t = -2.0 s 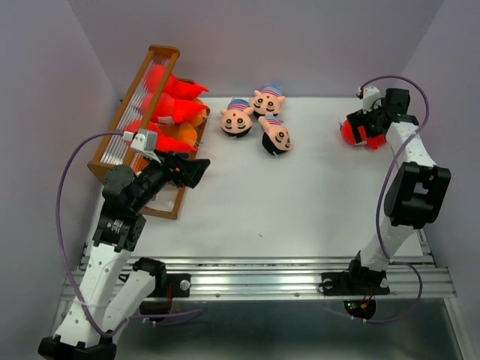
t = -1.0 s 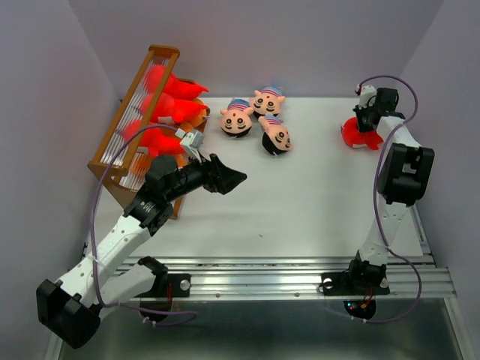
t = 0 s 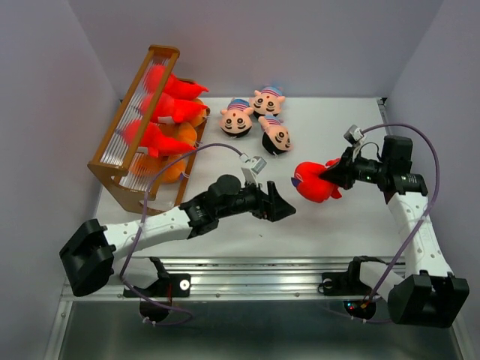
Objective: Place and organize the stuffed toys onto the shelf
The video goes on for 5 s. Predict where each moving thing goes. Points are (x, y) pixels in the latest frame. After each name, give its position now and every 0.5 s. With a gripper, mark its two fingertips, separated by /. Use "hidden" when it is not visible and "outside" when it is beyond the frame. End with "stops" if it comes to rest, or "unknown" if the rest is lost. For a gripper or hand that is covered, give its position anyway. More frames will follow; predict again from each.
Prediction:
red fish plush: (317, 181) (314, 185) (302, 184) (290, 183) (282, 184) (289, 191) (292, 195) (292, 196) (295, 180) (296, 177) (299, 178)
robot's left gripper: (279, 203)/(295, 209) (297, 206)/(313, 212) (306, 205)/(313, 208) (302, 206)/(304, 207) (277, 196)/(279, 197) (283, 203)/(284, 203) (284, 209)/(285, 209) (285, 208)/(285, 208) (269, 172)/(279, 177) (257, 166)/(276, 176) (277, 175)/(292, 183)
robot's right gripper: (319, 173)/(320, 173) (318, 179)/(318, 179) (316, 187)/(316, 187) (314, 200)/(321, 178) (316, 214)/(320, 185) (317, 213)/(318, 183) (317, 205)/(318, 182) (314, 199)/(314, 197) (316, 190)/(316, 190) stops

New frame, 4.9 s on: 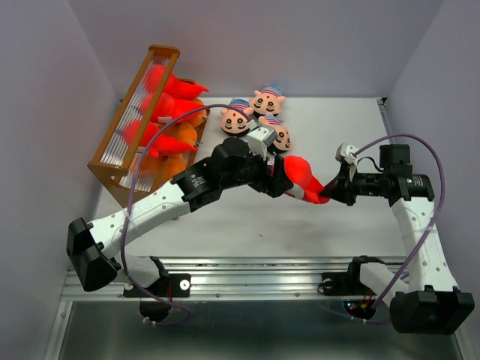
red fish plush: (299, 178) (299, 177) (292, 174) (282, 171) (241, 169) (197, 169) (172, 177) (167, 173) (162, 169) (152, 168) (144, 166)
robot's left gripper: (274, 174)/(293, 185) (279, 178)/(279, 178) (269, 177)/(271, 178) (236, 145)/(256, 156) (201, 120)/(225, 132) (188, 117)/(214, 128) (180, 117)/(207, 129) (178, 119)/(204, 131) (181, 123)/(206, 134) stops
robot's right gripper: (318, 192)/(318, 192) (318, 187)/(318, 187) (315, 181)/(315, 181) (314, 177)/(314, 177) (270, 173)/(270, 173) (212, 169)/(212, 169) (191, 178)/(191, 178) (180, 176)/(180, 176) (175, 173)/(175, 173) (166, 173)/(166, 173) (161, 171)/(161, 171)

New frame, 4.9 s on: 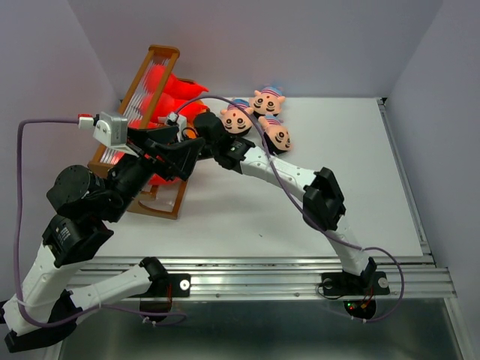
boy doll in striped shirt: (275, 136) (275, 136) (275, 136) (275, 136) (275, 136) (275, 136) (275, 136) (275, 136) (278, 133) (281, 129) (284, 125)
robot's left gripper: (181, 126)/(206, 137) (184, 126)/(209, 137) (185, 127)/(209, 137) (187, 126)/(212, 136) (188, 128)/(213, 137) (195, 130)/(220, 140) (236, 134)/(260, 140) (261, 136)/(282, 138) (262, 124)/(280, 124) (272, 132)/(278, 132) (278, 131)/(278, 131)
robot's right gripper: (161, 172)/(161, 172) (159, 170)/(160, 169) (157, 169)/(160, 165) (155, 174)/(162, 163) (162, 174)/(169, 156) (247, 155)/(254, 134) (308, 171)/(322, 156) (313, 182)/(326, 169) stops

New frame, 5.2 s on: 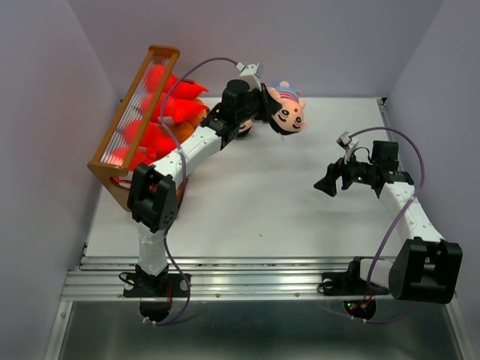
boy doll in striped shirt: (287, 110) (250, 58) (168, 39) (162, 47) (156, 52) stops
robot's left gripper: (280, 105)/(280, 105) (239, 57)/(239, 57) (163, 43)/(163, 43) (154, 48)/(154, 48) (150, 53)/(150, 53) (150, 56)/(150, 56) (150, 58)/(150, 54) (151, 63)/(152, 49) (153, 71)/(154, 47) (144, 67)/(146, 40) (133, 78)/(148, 59)

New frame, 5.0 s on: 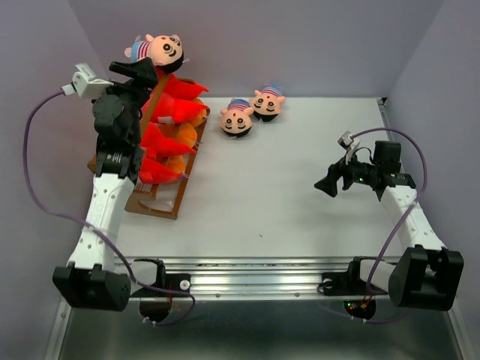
boy doll in striped shirt: (237, 119) (237, 119) (237, 119) (237, 119) (238, 119) (239, 119) (243, 124) (262, 151) (275, 183) (283, 194) (284, 200)
robot's left gripper: (133, 78)/(148, 59) (155, 131)/(180, 132) (166, 154)/(189, 163) (169, 165)/(191, 173) (171, 165)/(193, 172) (174, 166)/(194, 173) (177, 171)/(196, 178) (189, 170)/(205, 179) (228, 186)/(240, 200) (259, 202)/(276, 218) (257, 201)/(275, 219)
robot's right gripper: (314, 184)/(328, 170) (309, 180)/(317, 167) (274, 160)/(285, 151) (254, 143)/(271, 145) (244, 130)/(258, 136) (239, 123)/(250, 131) (249, 133)/(249, 133) (270, 147)/(271, 147) (291, 186)/(292, 185) (299, 194)/(299, 193) (301, 200)/(301, 200)

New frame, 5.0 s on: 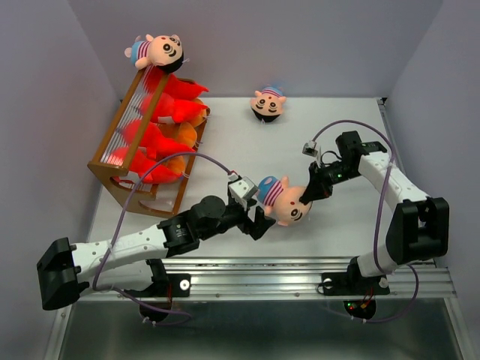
boy doll in striped shirt: (284, 200) (283, 200) (283, 201) (283, 202) (279, 193) (258, 162) (195, 100) (144, 82) (137, 77) (137, 83) (139, 80)
robot's left gripper: (257, 201)/(275, 219) (258, 199)/(276, 217) (272, 194)/(289, 208) (286, 204)/(286, 204) (281, 197)/(281, 197) (265, 160)/(265, 160) (197, 93)/(197, 93) (151, 87)/(151, 87) (142, 82)/(142, 82) (143, 89)/(143, 89) (143, 84)/(148, 87)
robot's right gripper: (301, 200)/(301, 200) (299, 198)/(299, 198) (298, 201)/(298, 201) (299, 200)/(299, 200) (300, 197)/(304, 186) (314, 179)/(327, 162) (304, 205)/(313, 195) stops

